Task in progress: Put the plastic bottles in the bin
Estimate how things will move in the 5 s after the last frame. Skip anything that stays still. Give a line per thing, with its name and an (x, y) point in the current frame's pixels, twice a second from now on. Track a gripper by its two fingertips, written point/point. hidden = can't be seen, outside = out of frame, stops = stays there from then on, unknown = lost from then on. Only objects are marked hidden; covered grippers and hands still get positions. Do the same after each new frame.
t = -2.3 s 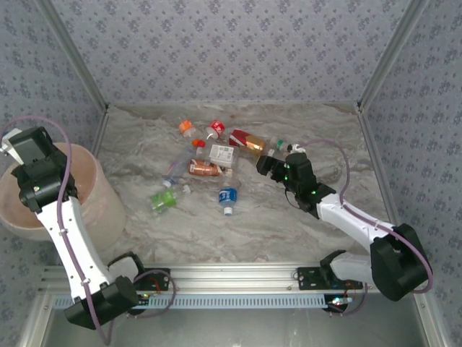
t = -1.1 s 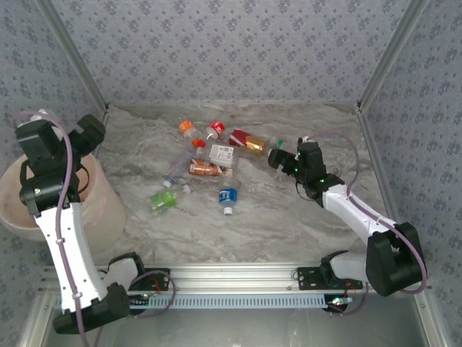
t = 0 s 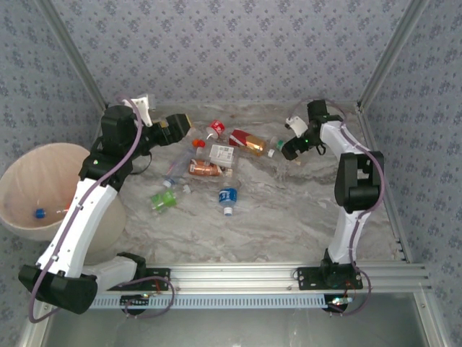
clear bottle with green neck band: (290, 152) (290, 152) (291, 153) (292, 137) (270, 142) (246, 148) (238, 151) (230, 153) (227, 156) (212, 154) (185, 147)
robot's left gripper: (162, 121)/(184, 115) (163, 121)/(186, 114) (164, 123)/(187, 117) (171, 124)/(192, 118) (196, 127)/(216, 124) (219, 132)/(239, 130) (223, 131)/(241, 129) (228, 130)/(238, 129) (229, 132)/(238, 131) (212, 122)/(223, 122) (161, 105)/(175, 105)
robot's right gripper: (286, 152)/(303, 139) (290, 160)/(302, 148) (292, 163)/(300, 154) (290, 147)/(303, 141) (260, 154)/(272, 152) (236, 163)/(244, 159) (225, 169)/(231, 164) (221, 170)/(228, 166) (220, 170)/(232, 162) (244, 162)/(264, 151) (273, 154)/(297, 157)

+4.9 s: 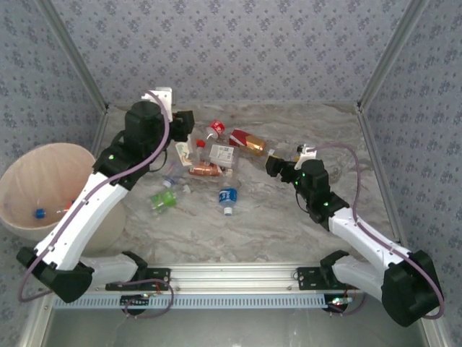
clear bottle with green neck band: (185, 147) hidden hidden hidden (61, 218) stops
bottle with lime green label: (167, 199) (167, 199) (167, 199) (167, 199) (167, 199) (167, 199) (167, 199) (168, 200) (172, 203) (175, 206) (175, 197)
robot's left gripper: (172, 108)/(185, 108) (53, 108)/(71, 102) outside outside/(14, 162) (89, 121)/(124, 114) (156, 152)/(184, 158) (158, 186)/(181, 196) (162, 191)/(180, 201) (169, 192)/(185, 202) (168, 200)/(185, 207) (172, 189)/(185, 194)
robot's right gripper: (271, 155)/(295, 157) (272, 152)/(295, 156) (267, 141)/(290, 145) (268, 142)/(290, 146) (270, 146)/(293, 152) (275, 150)/(298, 155) (276, 152)/(300, 157) (278, 154)/(302, 158) stops

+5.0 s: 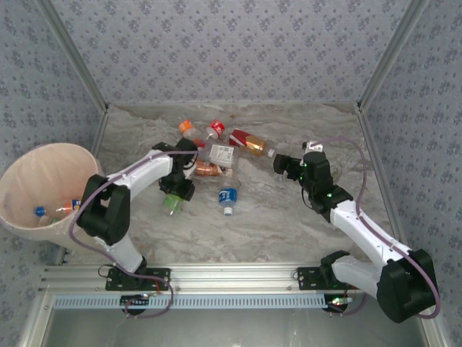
bottle with lime green label: (175, 197) (179, 168) (170, 144) hidden hidden hidden (75, 203) hidden hidden (75, 203) (75, 203)
robot's left gripper: (172, 189)/(184, 194) (173, 153)/(188, 155) (156, 125)/(173, 124) (73, 120)/(93, 112) (13, 157)/(32, 142) (16, 186)/(31, 170) (10, 203)/(35, 174) (33, 181)/(59, 153) (119, 138)/(148, 127) (153, 134)/(177, 123) (155, 135)/(180, 125)
robot's right gripper: (280, 155)/(304, 158) (255, 160)/(278, 154) (246, 162)/(267, 152) (246, 162)/(267, 151) (244, 160)/(266, 149) (242, 155)/(264, 143) (241, 157)/(262, 144) (248, 150)/(272, 143) (249, 165)/(273, 166) (225, 192)/(248, 188) (221, 194)/(241, 190)

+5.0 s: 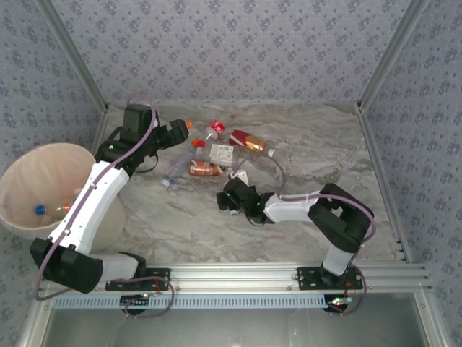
bottle with blue label: (230, 192) (232, 192) (230, 173) (228, 159) (226, 156) (221, 155) (212, 150) (178, 145) (105, 132) hidden hidden
robot's left gripper: (155, 135)/(180, 125) (157, 137)/(181, 126) (181, 140)/(201, 131) (208, 143)/(227, 136) (219, 144)/(234, 138) (221, 142)/(232, 138) (206, 135)/(219, 131) (162, 126)/(177, 121) (80, 122)/(101, 113) (24, 146)/(45, 131) (15, 168)/(31, 151)
robot's right gripper: (221, 194)/(242, 190) (226, 198)/(240, 194) (224, 182)/(236, 178) (218, 166)/(228, 161) (216, 165)/(227, 158) (212, 170)/(228, 158) (224, 169)/(241, 151) (268, 152)/(292, 155) (270, 153)/(294, 159) stops

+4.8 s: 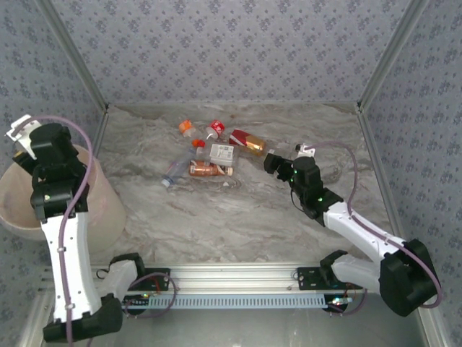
bottle with red and gold label: (250, 143) (250, 143) (250, 143) (250, 143) (250, 143) (250, 143) (253, 145) (257, 147) (263, 149) (248, 150) (237, 150)
robot's left gripper: (19, 154)/(37, 138) (17, 184)/(35, 158) (39, 164)/(61, 137) (113, 128)/(140, 114) (150, 121)/(175, 112) (150, 126)/(176, 119) (154, 127)/(179, 121) (161, 130)/(185, 124) (183, 135)/(203, 128) (214, 141)/(234, 136) (220, 135)/(238, 130)
robot's right gripper: (271, 153)/(294, 159) (271, 153)/(295, 158) (270, 154)/(293, 159) (261, 154)/(284, 150) (255, 146)/(273, 136) (254, 149)/(267, 135) (248, 153)/(258, 139) (257, 157)/(267, 146) (263, 157)/(277, 151) (237, 161)/(250, 153) (229, 161)/(242, 155)

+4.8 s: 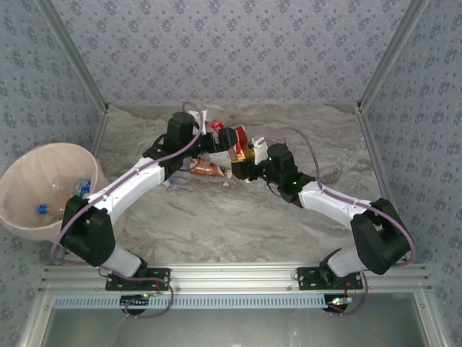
bottle with red and gold label: (240, 150) (232, 150) (219, 145) (206, 140) (193, 135) hidden hidden hidden (23, 199) hidden hidden
robot's left gripper: (218, 136)/(237, 131) (221, 139)/(239, 134) (224, 138)/(237, 135) (220, 137)/(233, 133) (178, 118)/(194, 115) (111, 109)/(134, 105) (35, 130)/(61, 117) outside/(16, 164) outside/(19, 168) (20, 155)/(54, 135) (105, 119)/(137, 110)
robot's right gripper: (231, 161)/(244, 154) (223, 161)/(234, 154) (219, 164)/(232, 155) (223, 167)/(239, 152) (250, 151)/(271, 142) (257, 143)/(279, 138) (255, 138)/(277, 134) (255, 132)/(278, 128) (254, 132)/(279, 128) (256, 132)/(281, 129) (257, 135)/(283, 133)

